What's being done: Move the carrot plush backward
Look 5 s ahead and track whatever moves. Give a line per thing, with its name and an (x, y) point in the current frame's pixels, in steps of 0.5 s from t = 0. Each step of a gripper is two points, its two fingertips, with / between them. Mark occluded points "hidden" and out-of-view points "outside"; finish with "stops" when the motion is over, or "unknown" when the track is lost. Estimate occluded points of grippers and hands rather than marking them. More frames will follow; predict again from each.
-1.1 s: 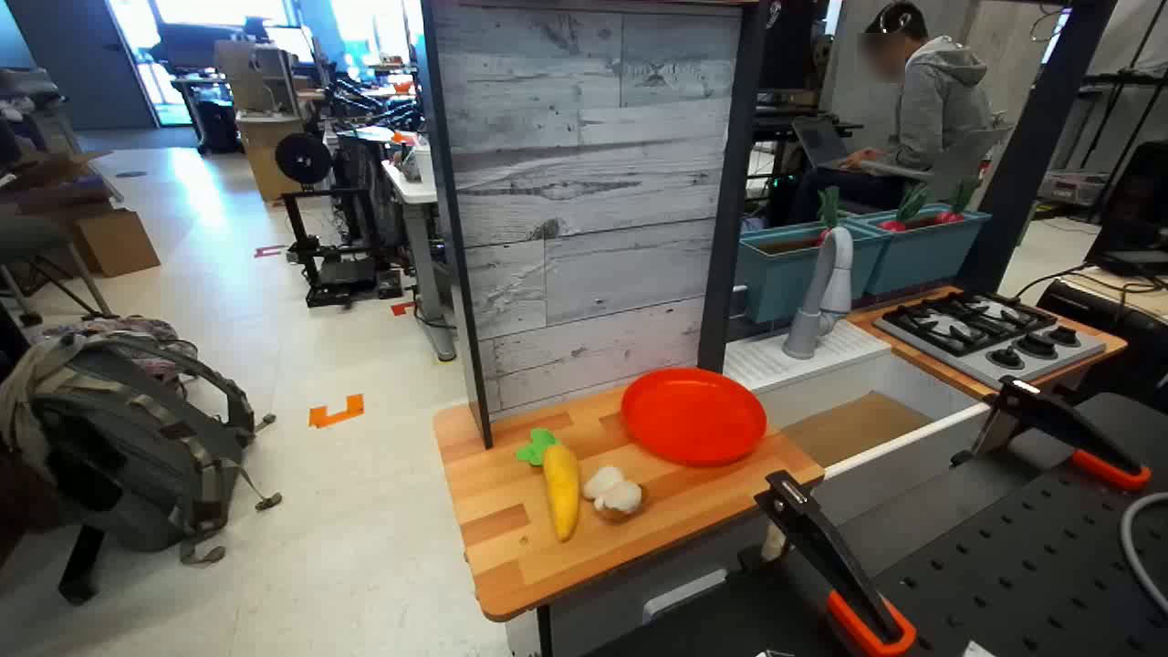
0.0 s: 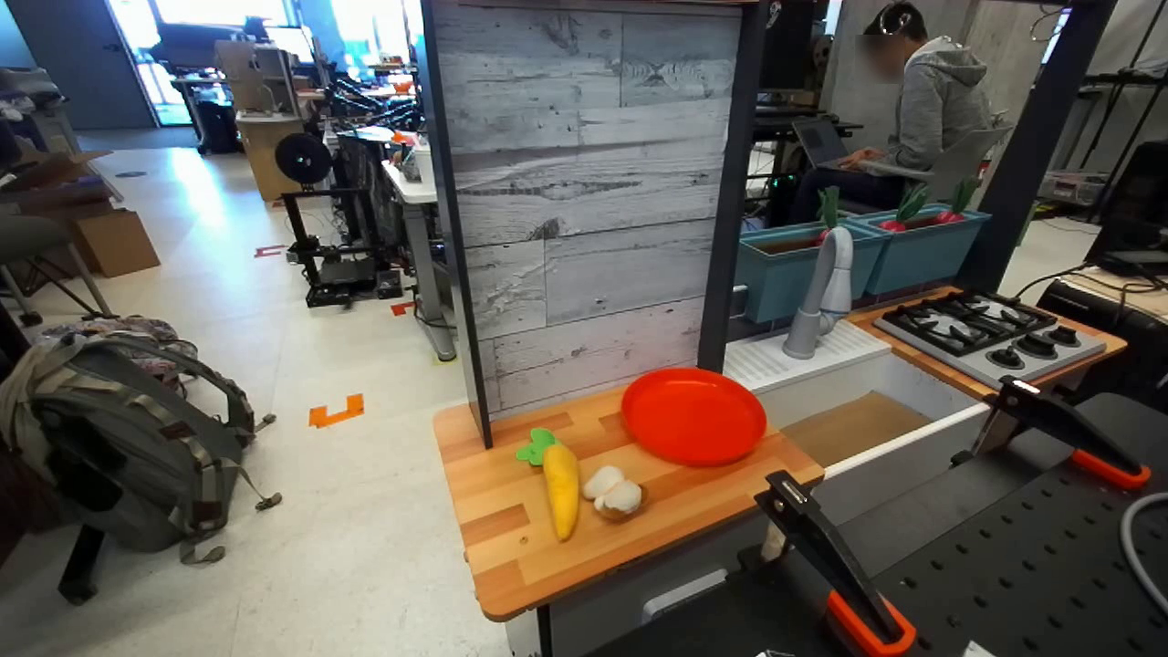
carrot plush: (557, 480) (557, 480) (557, 480) (557, 480) (557, 480) (557, 480) (557, 480) (557, 480) (553, 483) (546, 484) (558, 415)
gripper: outside outside outside (956, 81)/(844, 77) (775, 235)/(671, 250) (676, 346)/(580, 360) (624, 418)/(534, 429) (600, 456)/(516, 467) (576, 476)/(526, 483) (552, 480)/(543, 481) (567, 406)/(560, 404)

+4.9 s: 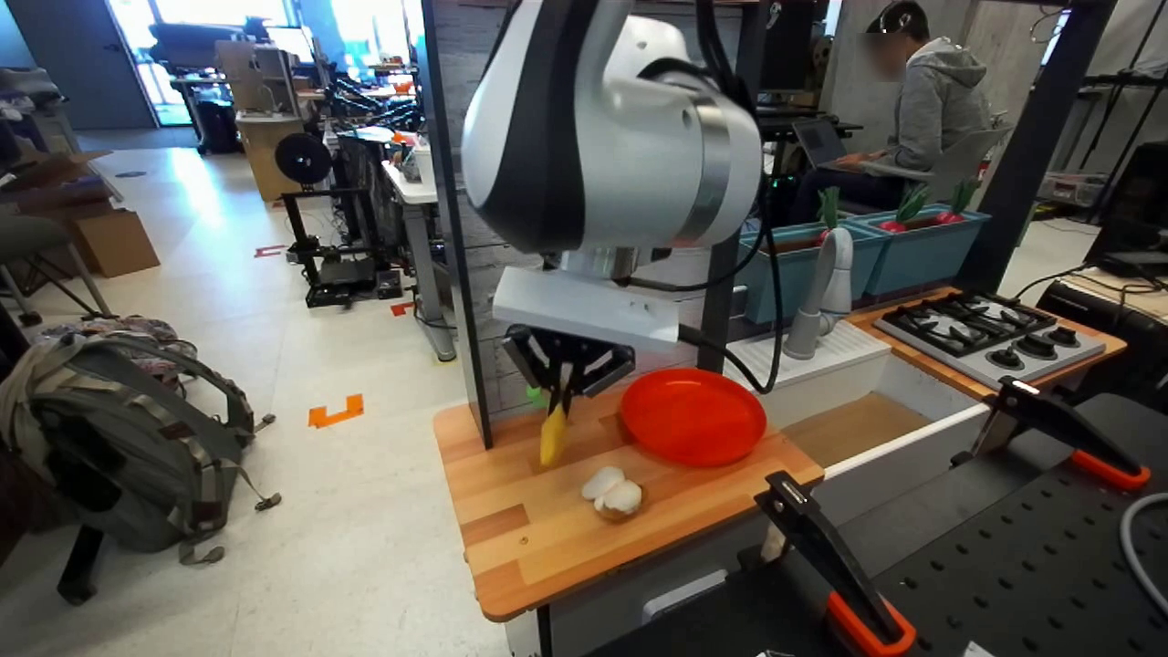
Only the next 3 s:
carrot plush: (551, 420) (603, 382) (613, 390) (603, 399) (586, 412) (578, 423) (577, 422)
gripper: (561, 418)/(554, 417) (609, 382)/(603, 380) (622, 393)/(616, 391) (608, 397)/(603, 394) (593, 409)/(587, 406) (589, 420)/(577, 415) (601, 414)/(553, 394)

